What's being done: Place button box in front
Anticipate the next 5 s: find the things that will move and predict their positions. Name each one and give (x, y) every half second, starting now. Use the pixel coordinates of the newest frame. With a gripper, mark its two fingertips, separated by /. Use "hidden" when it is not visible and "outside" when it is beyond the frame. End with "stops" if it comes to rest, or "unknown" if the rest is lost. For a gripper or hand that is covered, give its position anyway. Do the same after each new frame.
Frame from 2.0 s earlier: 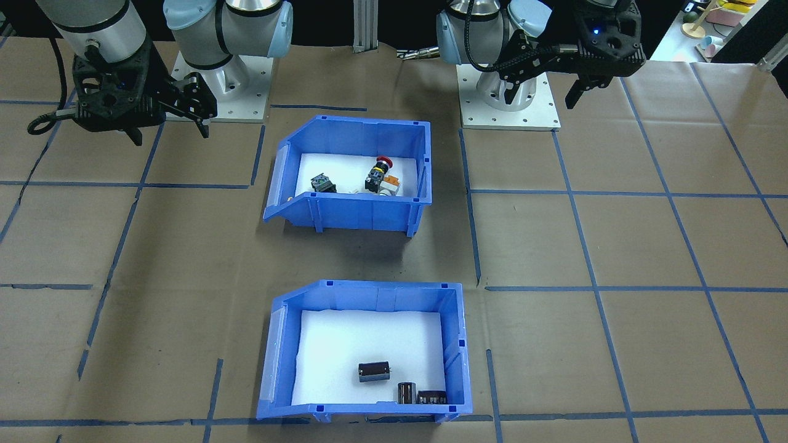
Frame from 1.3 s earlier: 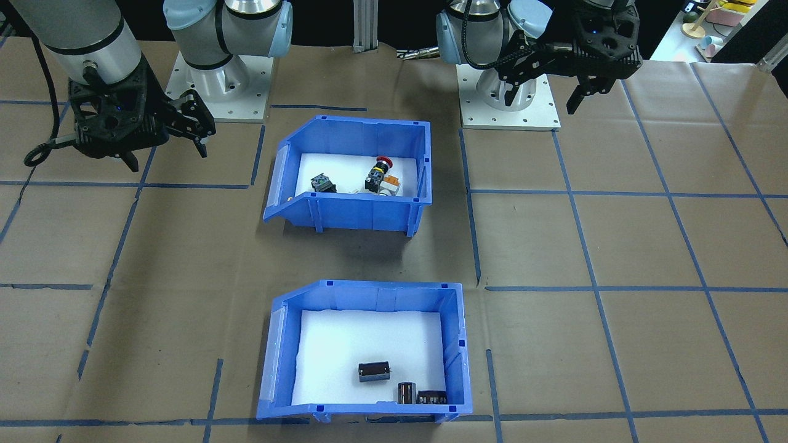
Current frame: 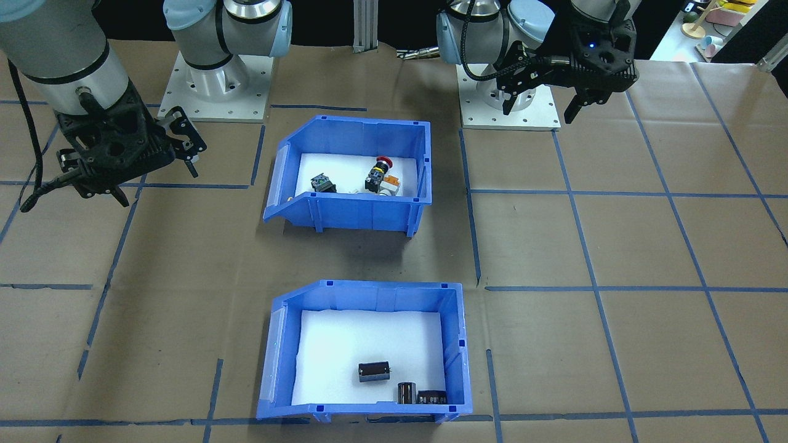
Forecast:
blue bin of push buttons: (351, 175) (351, 175) (351, 175) (351, 175) (351, 175) (351, 175) (351, 175) (351, 175) (356, 177) (370, 185) (380, 203)
blue bin of black capacitors: (366, 351) (366, 351) (366, 351) (366, 351) (366, 351) (366, 351) (366, 351) (366, 352) (334, 356) (244, 363) (158, 336)
robot's left gripper: (565, 120)/(508, 112) (565, 147)/(509, 140) (533, 143)/(489, 154) (471, 120)/(451, 151) (417, 100)/(410, 132) (390, 97)/(388, 126) (376, 109)/(373, 136) (370, 129)/(370, 138) (368, 138)/(368, 138) (389, 147)/(389, 147) (413, 161)/(413, 161)
robot's right gripper: (192, 174)/(128, 201) (201, 193)/(141, 229) (244, 221)/(199, 269) (316, 251)/(285, 306) (362, 255)/(349, 310) (394, 262)/(391, 313) (396, 275)/(394, 313) (390, 296)/(390, 299) (380, 300)/(380, 303) (297, 298)/(297, 301) (155, 279)/(154, 283)

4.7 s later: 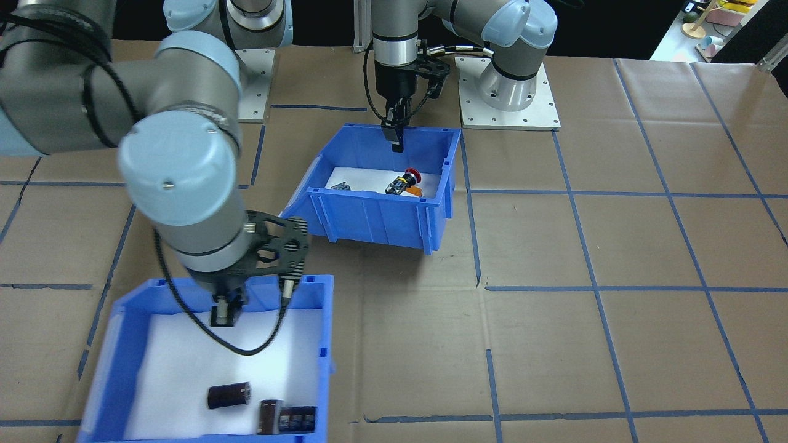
blue bin of push buttons: (376, 187) (382, 212) (380, 238) (357, 267) (356, 299) (358, 331) (359, 361) (353, 355) (346, 349) stops
blue bin of black capacitors: (213, 365) (128, 321) (65, 282) (50, 259) (51, 248) (55, 239) (60, 230) (77, 227) (95, 224) (114, 219) (139, 210)
robot's left gripper: (398, 150)/(398, 150) (418, 167)/(418, 167) (408, 191)/(408, 191) (388, 218)/(388, 218) (393, 260)/(393, 260) (390, 300)/(390, 300) (383, 312)/(383, 312) (377, 309)/(377, 309) (364, 295)/(364, 303) (365, 269)/(364, 313) (387, 275)/(387, 321)
robot's right gripper: (244, 296)/(244, 299) (116, 263)/(115, 266) (69, 219)/(68, 222) (56, 203)/(55, 206) (47, 199)/(47, 202) (38, 194)/(37, 197) (70, 180)/(69, 183) (89, 173)/(88, 176) (114, 173)/(113, 176) (128, 172)/(127, 174) (146, 165)/(146, 168)

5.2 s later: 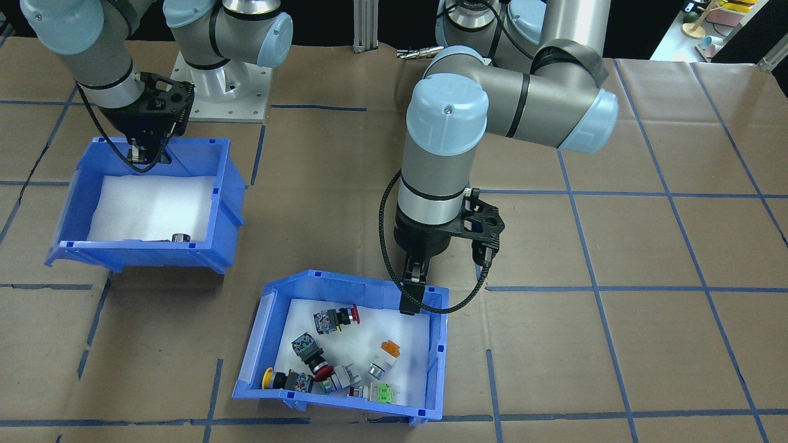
blue bin of black capacitors: (151, 206) (186, 192) (230, 189) (275, 188) (300, 187) (312, 186) (324, 186) stops
robot's left gripper: (415, 266)/(407, 312) (484, 238)/(439, 264) (495, 206)/(434, 202) (519, 153)/(459, 140) (541, 125)/(483, 115) (553, 134)/(496, 125) (554, 138)/(497, 130) (556, 141)/(499, 132) (569, 145)/(511, 137) (578, 143)/(519, 137) (562, 139)/(505, 132)
robot's right gripper: (169, 158)/(168, 161) (208, 146)/(208, 149) (246, 141)/(245, 143) (293, 140)/(292, 143) (328, 146)/(327, 149) (339, 143)/(338, 146) (344, 127)/(343, 157) (335, 121)/(330, 152) (289, 103)/(268, 133) (226, 117)/(180, 142) (201, 130)/(139, 138)

